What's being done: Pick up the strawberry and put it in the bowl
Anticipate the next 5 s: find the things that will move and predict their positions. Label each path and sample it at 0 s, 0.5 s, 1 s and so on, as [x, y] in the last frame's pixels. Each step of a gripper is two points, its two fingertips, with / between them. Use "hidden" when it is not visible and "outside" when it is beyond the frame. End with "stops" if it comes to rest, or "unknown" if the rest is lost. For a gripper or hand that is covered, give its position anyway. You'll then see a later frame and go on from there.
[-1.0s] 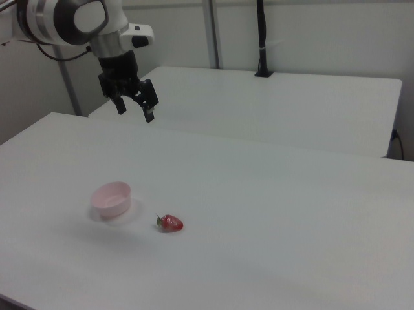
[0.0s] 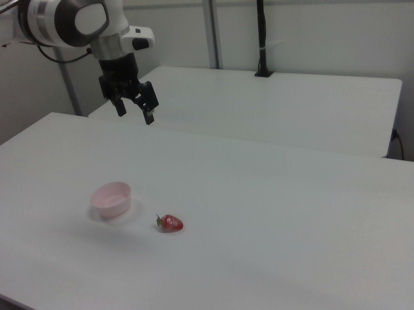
red strawberry: [170, 223] [170, 223] [170, 223] [170, 223] [170, 223] [168, 221] [164, 216] [147, 204] [115, 183] [113, 188] [114, 195]
gripper: [149, 123]/[124, 116] [150, 129]/[121, 125] [157, 172]/[133, 164] [170, 213]/[165, 195] [180, 230]/[181, 210] [173, 238]/[173, 220] [172, 230]/[172, 222] [154, 201]/[152, 193] [121, 187]/[118, 180] [119, 194]/[113, 184] [119, 177]/[111, 163]

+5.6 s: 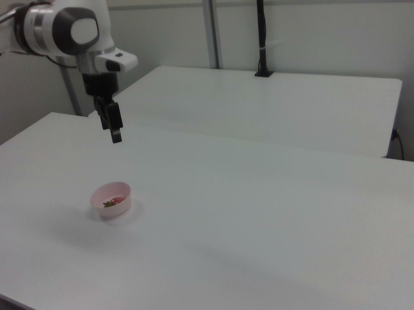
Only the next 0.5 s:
gripper: [117, 143]/[108, 131] [137, 127]/[114, 118]

